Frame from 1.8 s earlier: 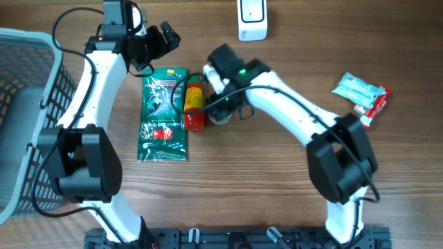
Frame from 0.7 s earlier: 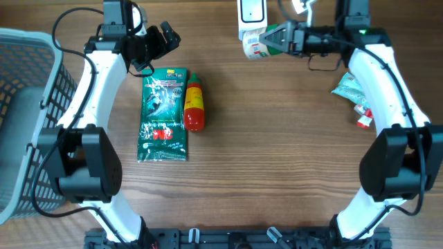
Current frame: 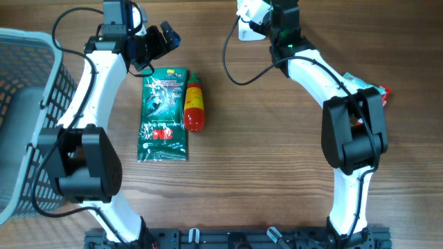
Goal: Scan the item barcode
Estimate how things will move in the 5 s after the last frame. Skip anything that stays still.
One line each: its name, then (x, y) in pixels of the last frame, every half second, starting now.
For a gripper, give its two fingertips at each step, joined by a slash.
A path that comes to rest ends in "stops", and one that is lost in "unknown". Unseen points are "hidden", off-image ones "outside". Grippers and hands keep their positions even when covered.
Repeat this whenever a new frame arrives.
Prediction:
red sauce bottle with yellow label: (194, 103) (194, 103) (194, 103) (194, 103) (194, 103) (194, 103) (194, 103) (193, 105) (196, 105) (207, 97) (213, 93)
robot's left gripper: (154, 54)/(179, 38) (154, 54)/(179, 38) (154, 54)/(179, 38) (154, 54)/(179, 39) (154, 54)/(179, 38) (154, 54)/(179, 38) (125, 57)/(143, 34) (124, 64)/(143, 40) stops
robot's right gripper: (258, 8)/outside (251, 14)/outside (263, 21)/(279, 11) (326, 55)/(349, 56) (321, 65)/(351, 75) (212, 67)/(241, 71) (187, 100)/(207, 101) (204, 103)/(226, 95) (187, 111)/(208, 98) (217, 97)/(238, 87) (212, 109)/(227, 91)

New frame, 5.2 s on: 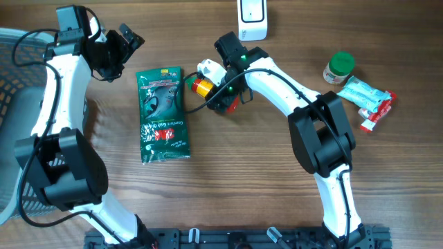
red sauce bottle with yellow label: (213, 94) (210, 99) (239, 30) (260, 12) (238, 12) hidden (237, 22) (270, 56) (302, 90) (321, 111) (321, 111)
robot's right gripper: (210, 107)/(222, 90) (208, 111)/(219, 102) (240, 38)/(238, 44) (256, 16)/(254, 24) (233, 28)/(252, 20) (259, 24)/(273, 10) (236, 33)/(254, 21) (293, 86)/(315, 86) (293, 69)/(322, 71) (238, 82)/(258, 81) (168, 106)/(185, 100)

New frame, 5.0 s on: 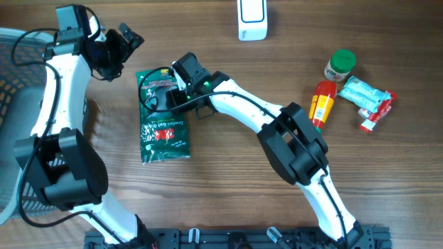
green 3M gloves packet: (163, 115) (186, 116) (219, 113) (220, 114) (224, 113) (243, 102) (261, 90) (274, 82) (266, 82) (257, 89) (245, 108)
robot's left gripper: (124, 64)/(143, 40) (124, 64)/(143, 40) (140, 62)/(143, 58) (204, 90)/(205, 89) (200, 94)/(200, 94) (203, 93)/(203, 93) (178, 92)/(194, 77) (173, 92)/(187, 77) (173, 91)/(187, 77) (177, 86)/(188, 76) (162, 85)/(173, 74)
robot's right gripper: (168, 106)/(185, 100) (201, 99)/(201, 99) (233, 99)/(243, 98) (233, 98)/(242, 98) (227, 103)/(237, 104) (212, 104)/(217, 105) (239, 82)/(239, 82) (261, 82)/(261, 81) (238, 100)/(238, 100) (256, 85)/(256, 85) (209, 129)/(217, 112)

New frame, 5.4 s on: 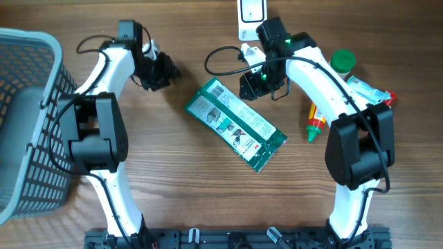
green 3M gloves packet: (236, 123) (236, 122) (236, 122) (234, 120) (230, 117) (226, 114) (222, 112) (216, 111) (211, 110) (226, 112) (226, 110)
robot's left gripper: (171, 83)/(181, 75) (200, 104)/(202, 103) (202, 88)/(204, 88) (204, 88)/(206, 88) (207, 89)/(209, 89) (196, 83)/(206, 79) (217, 94)/(217, 94) (219, 93)/(219, 93) (217, 91)/(217, 91) (210, 92)/(210, 92) (196, 70)/(196, 69)
robot's right gripper: (241, 96)/(254, 91) (240, 96)/(251, 92) (245, 104)/(257, 102) (242, 118)/(252, 116) (227, 114)/(229, 114) (233, 95)/(233, 95) (231, 97)/(232, 97) (226, 110)/(232, 114) (212, 104)/(214, 106) (238, 99)/(238, 99) (225, 107)/(225, 107)

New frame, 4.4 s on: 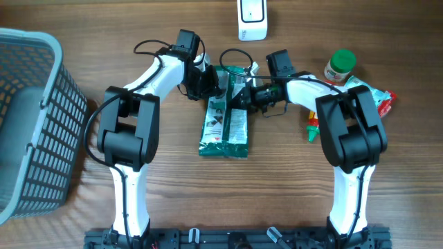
green 3M gloves packet: (226, 112) (226, 110) (219, 118) (223, 112) (226, 106) (236, 84) (236, 84) (228, 91) (222, 87) (224, 81) (251, 37)
robot's left gripper: (219, 93)/(219, 93) (188, 69)/(188, 69) (192, 70)/(192, 70) (153, 67)/(154, 65) (160, 67)/(162, 66) (195, 44)/(199, 44) (226, 64)/(229, 66) (199, 98)/(199, 98) (210, 105)/(211, 105) (212, 104)/(218, 100) (153, 86)/(176, 70)
robot's right gripper: (231, 106)/(231, 106) (223, 107)/(223, 107) (225, 88)/(249, 84) (199, 146)/(213, 141) (231, 126)/(246, 123) (251, 65)/(268, 64) (261, 65)/(280, 66) (238, 94)/(254, 100) (218, 85)/(228, 89) (224, 87)/(224, 87) (256, 25)/(256, 25)

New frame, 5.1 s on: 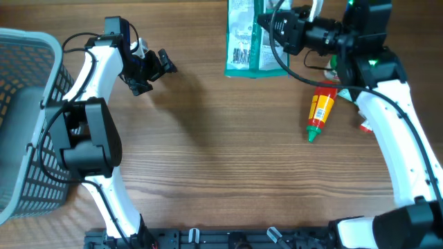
green 3M gloves packet: (258, 26) (251, 0) (234, 2) (238, 2) (265, 10) (354, 49) (355, 92) (365, 95) stops
robot's right gripper: (259, 19)/(259, 19) outside outside outside outside (378, 58)/(378, 58) (349, 73)/(372, 96) (352, 76)/(383, 98) (351, 91)/(395, 95) (330, 125)/(365, 128) (330, 125)/(365, 128)

